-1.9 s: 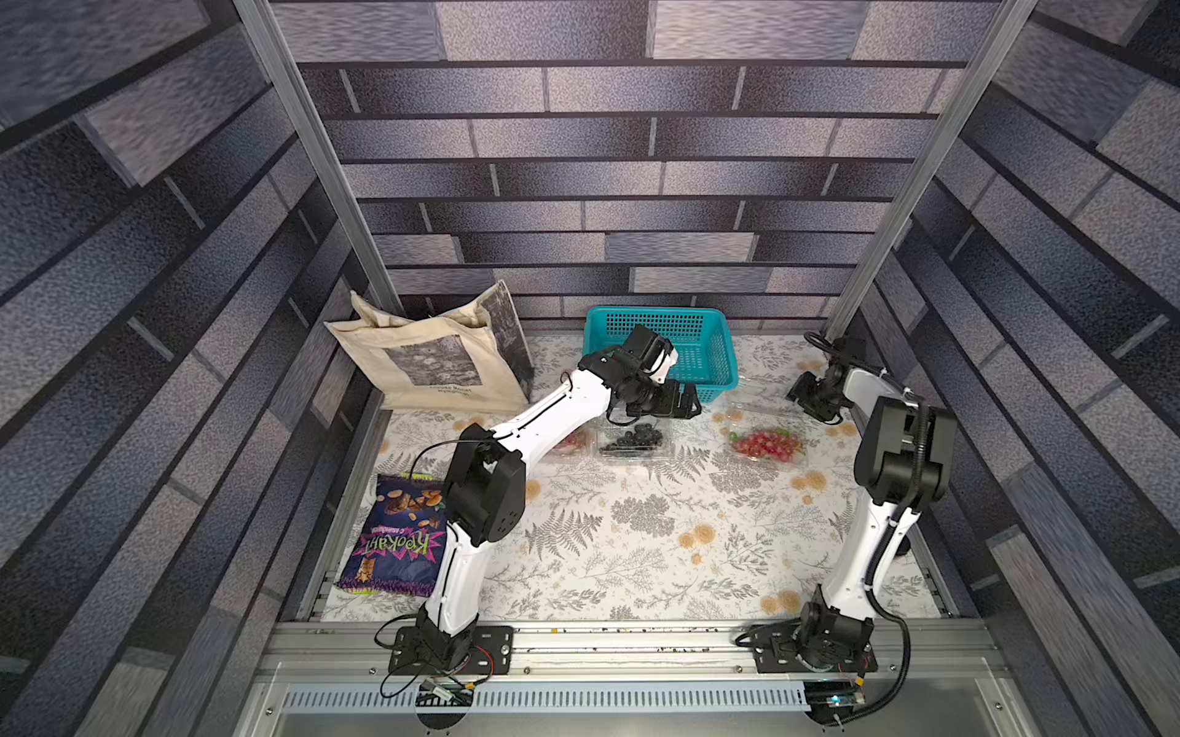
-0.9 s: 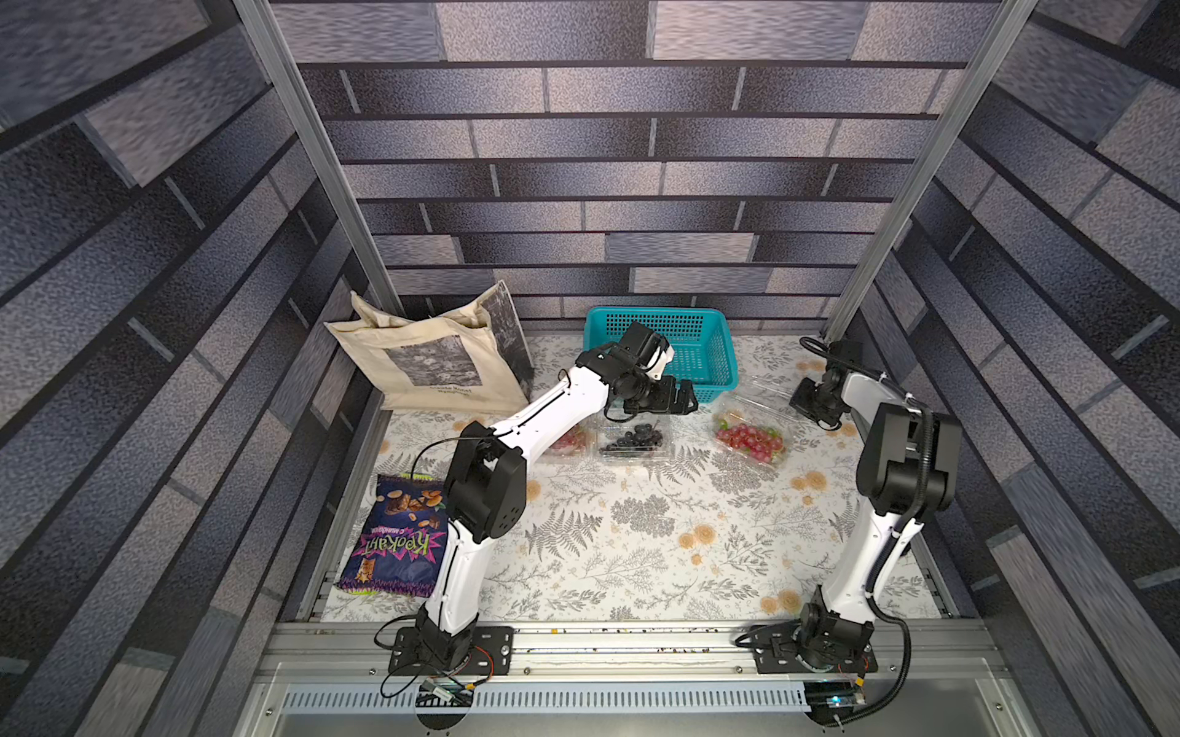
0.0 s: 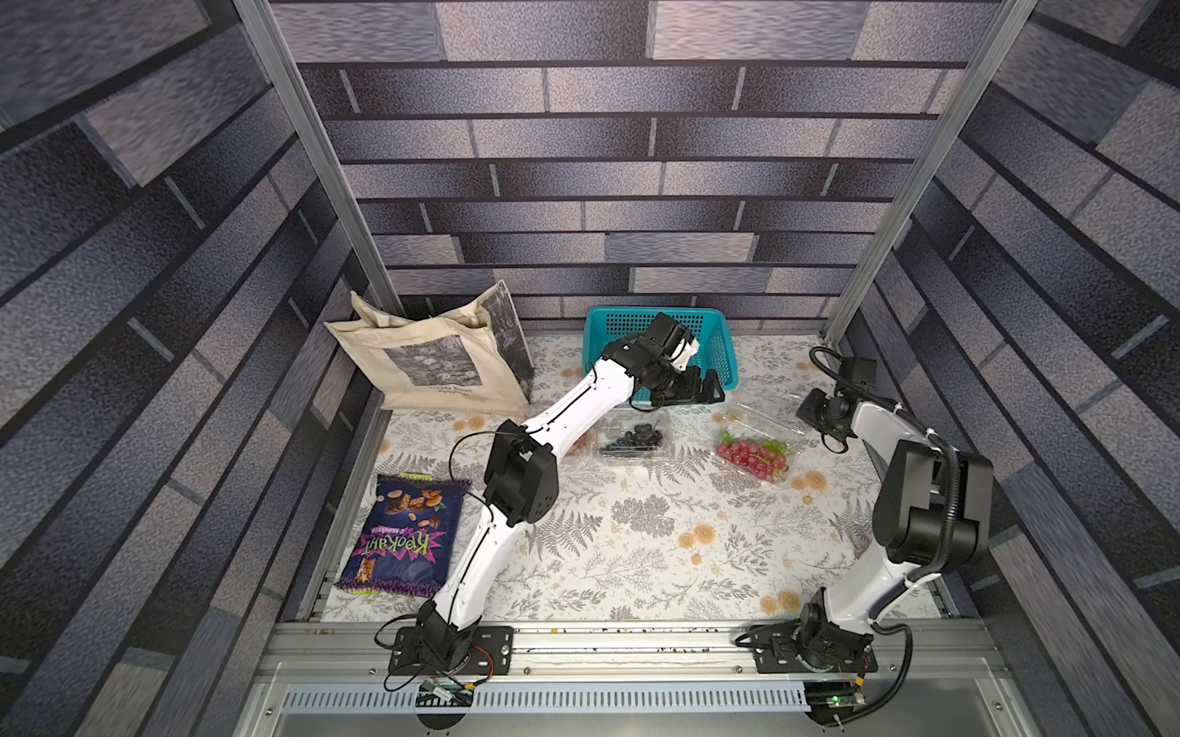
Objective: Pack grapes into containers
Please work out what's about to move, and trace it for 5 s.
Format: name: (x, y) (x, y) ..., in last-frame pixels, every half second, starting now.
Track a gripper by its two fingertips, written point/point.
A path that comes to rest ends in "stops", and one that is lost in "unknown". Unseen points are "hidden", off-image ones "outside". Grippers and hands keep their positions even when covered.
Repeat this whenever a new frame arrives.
robot's left gripper: (683, 400)/(722, 397) (680, 405)/(720, 402) (693, 404)/(731, 400) (708, 433)/(748, 430) (706, 435)/(745, 433) (713, 440)/(752, 437) (715, 443)/(755, 440) (715, 442)/(755, 440) (712, 440)/(752, 437) (704, 435)/(743, 432) (699, 419)/(738, 416)

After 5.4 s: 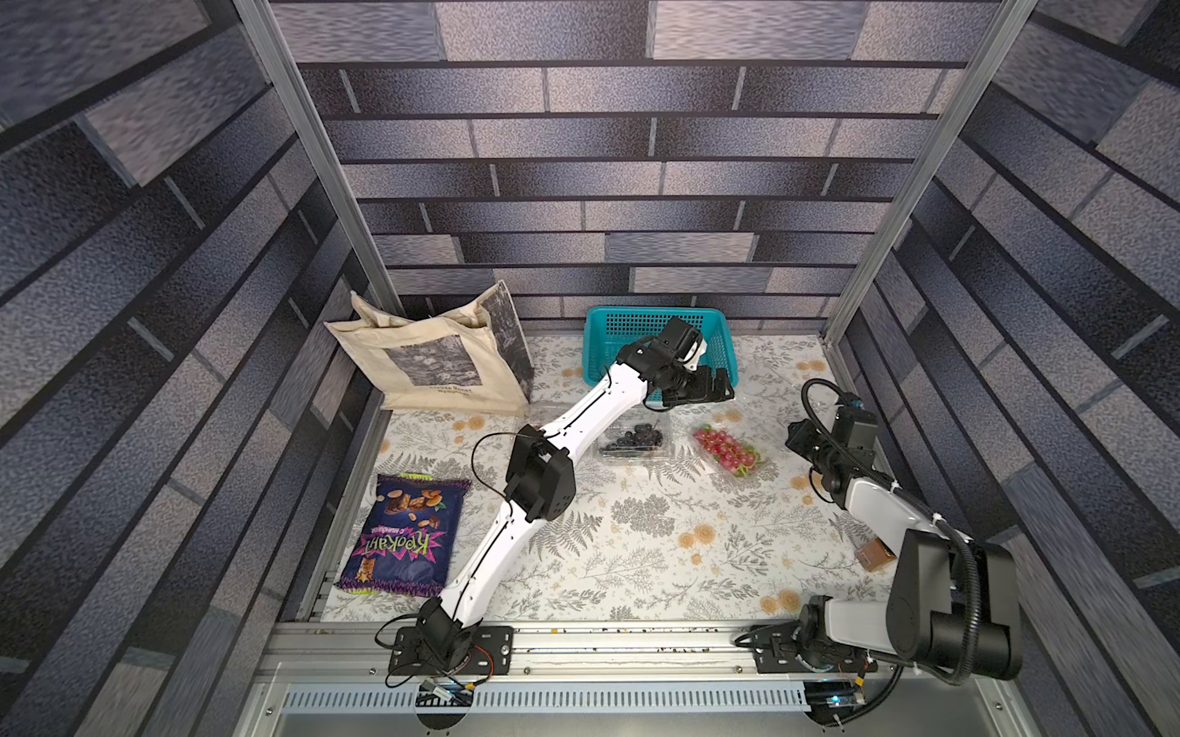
clear clamshell of red grapes with green leaf: (732, 448) (730, 446) (728, 444) (729, 441) (731, 436) (727, 434) (722, 433) (718, 433) stops
robot's left gripper: (693, 399)/(733, 395) (689, 375)/(728, 369) (690, 378)/(729, 372) (690, 379)/(728, 373) (694, 376)/(732, 369) (703, 386)/(740, 378) (700, 383)/(737, 375) (700, 382)/(737, 374) (721, 384)/(757, 373) (740, 391)/(776, 378) (759, 402)/(789, 393)
robot's right gripper: (789, 425)/(797, 430) (786, 423)/(794, 428) (791, 422)/(797, 425) (800, 422)/(802, 423) (803, 424)/(804, 425) (794, 430)/(796, 431) (777, 428)/(781, 430) (768, 437)/(771, 438) (764, 442)/(767, 443) stops

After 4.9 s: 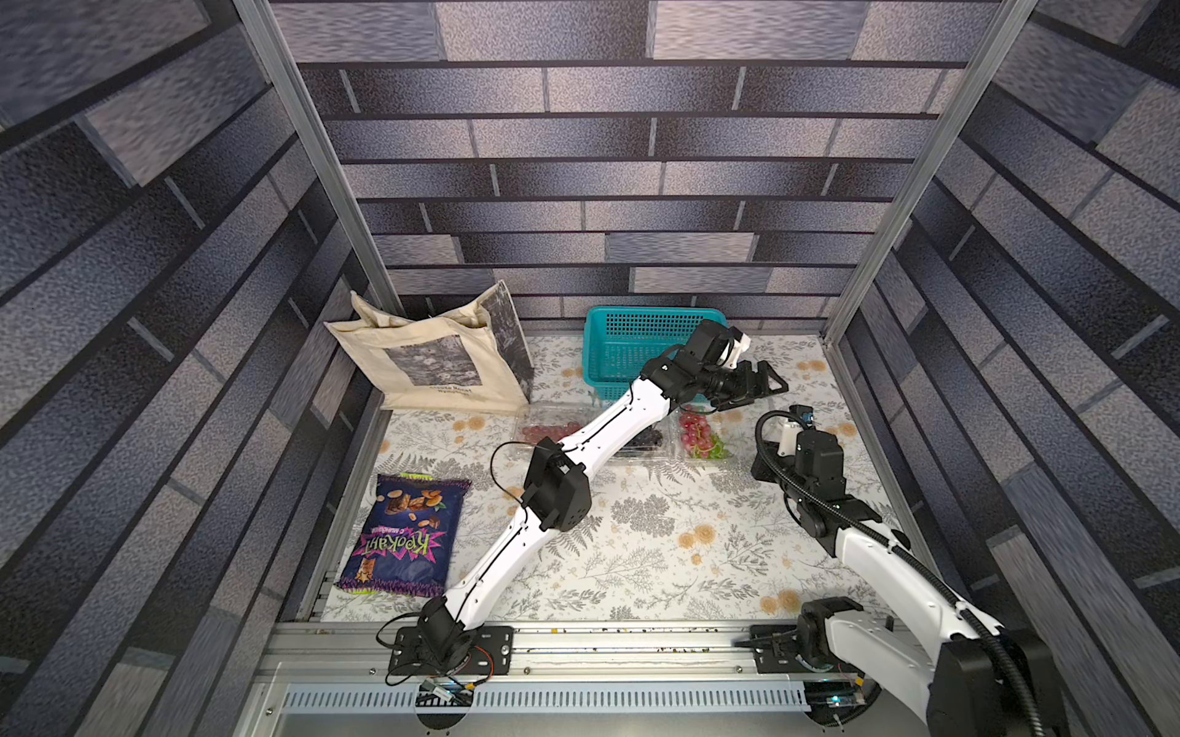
clear clamshell of red grapes with green leaf: (712, 433) (712, 433) (712, 433) (711, 433) (710, 433) (710, 433) (715, 434) (726, 436) (731, 436) (737, 438) (744, 441)
robot's left gripper: (755, 400)/(788, 389) (759, 412)/(783, 405) (761, 409)/(776, 404) (763, 406)/(772, 403) (759, 405)/(765, 403) (761, 406)/(767, 404) (774, 408)/(780, 406) (790, 414)/(795, 412) (761, 407)/(768, 405) (753, 422)/(759, 420) (741, 445)/(749, 442)
robot's right gripper: (756, 443)/(758, 443) (755, 443)/(758, 444) (753, 444)/(755, 445) (749, 446)/(751, 446) (747, 447)/(763, 449) (765, 438)/(809, 449) (806, 413)/(853, 437) (823, 405)/(867, 434) (794, 406)/(832, 432) (770, 397)/(807, 418) (762, 407)/(799, 428)

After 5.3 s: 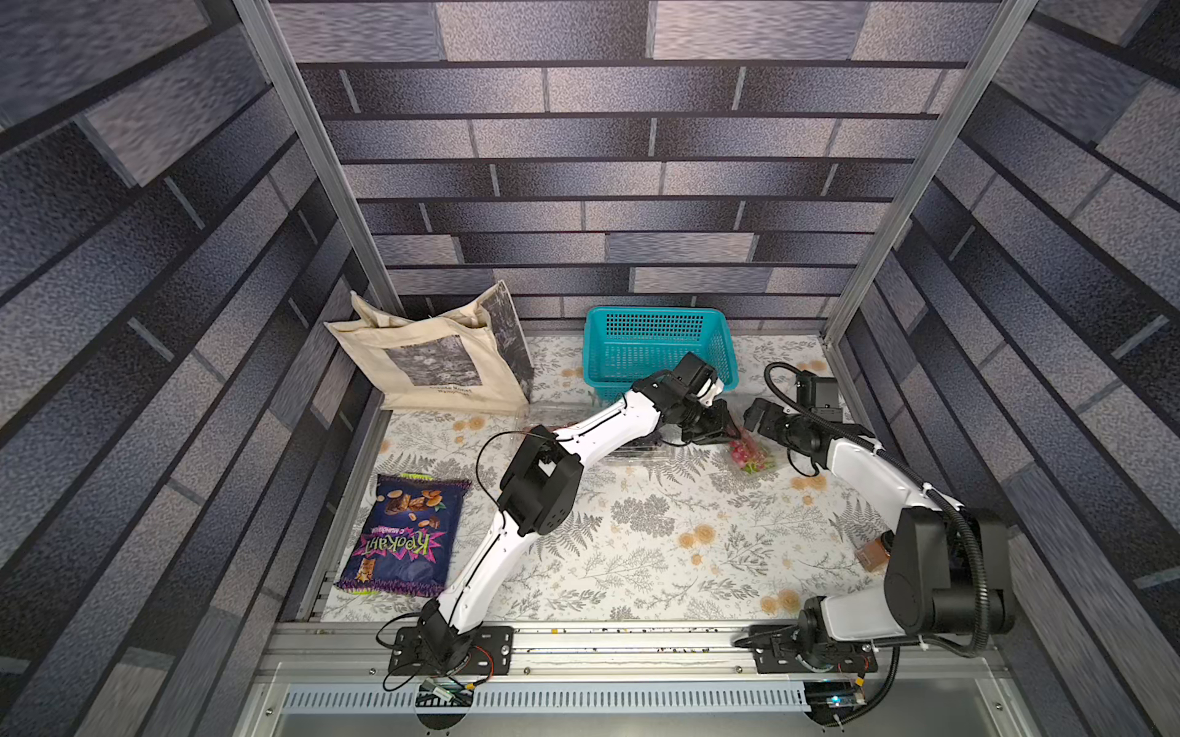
robot's left gripper: (731, 440)/(741, 437) (703, 432)/(740, 422) (688, 433)/(726, 423) (710, 437)/(750, 426) (699, 433)/(737, 420) (701, 438)/(739, 424) (712, 438)/(750, 425) (714, 448)/(753, 434) stops
robot's right gripper: (747, 414)/(786, 432) (748, 431)/(789, 448) (747, 434)/(787, 451) (747, 435)/(788, 452) (750, 434)/(791, 452) (755, 436)/(796, 456) (759, 437)/(799, 458) (759, 439)/(799, 461) (761, 447)/(801, 472) (754, 467)/(785, 497) (756, 458)/(782, 491)

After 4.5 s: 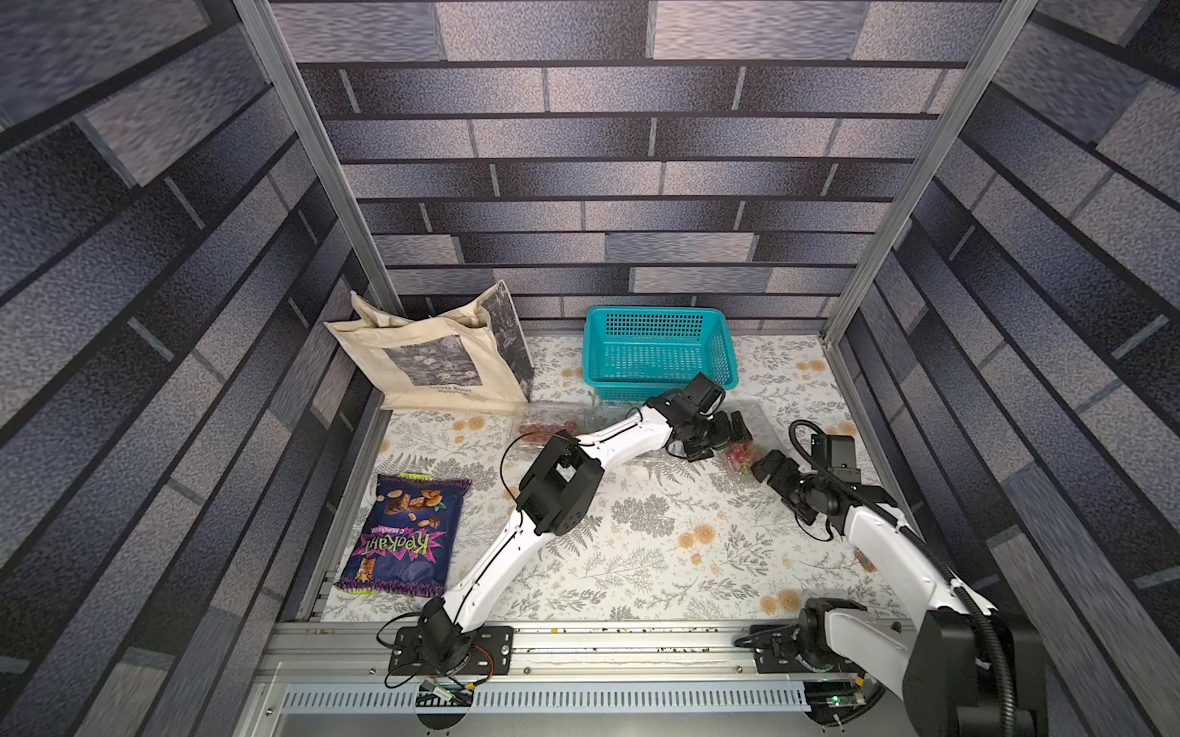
robot's left gripper: (714, 454)/(752, 439) (714, 455)/(750, 440) (713, 456)/(750, 441) (718, 463)/(755, 449) (727, 469)/(764, 454) (753, 483)/(792, 470) (723, 464)/(761, 450) (688, 436)/(726, 423) (689, 422)/(713, 413) (694, 421)/(708, 414) (699, 418)/(709, 413)
robot's right gripper: (754, 467)/(785, 497) (756, 458)/(782, 491) (765, 440)/(788, 471) (767, 427)/(787, 458) (769, 413)/(789, 444) (775, 408)/(802, 439) (767, 428)/(794, 458) stops

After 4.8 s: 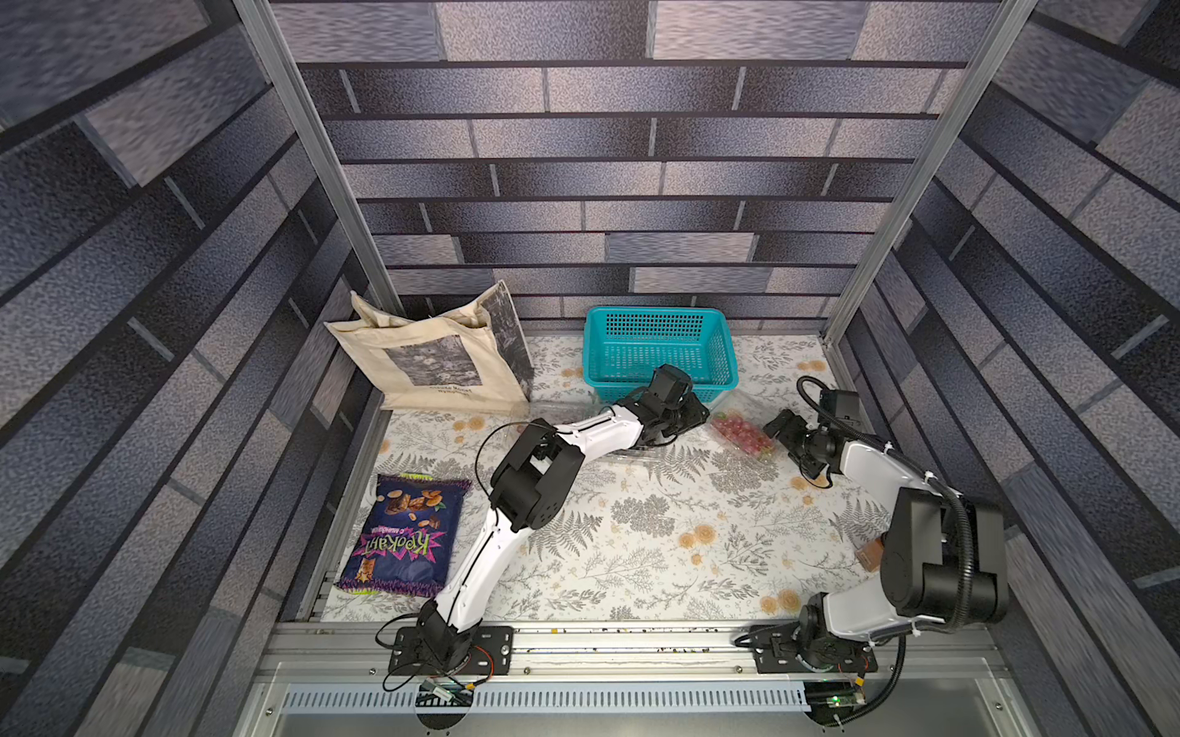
robot's left gripper: (697, 419)/(709, 413) (702, 419)/(711, 415) (704, 418)/(711, 415) (706, 419)/(712, 416) (707, 422)/(713, 419) (707, 425)/(715, 421) (701, 421)/(711, 418) (690, 392)/(700, 390) (688, 409)/(701, 406) (700, 419)/(713, 418) (700, 415)/(714, 412)

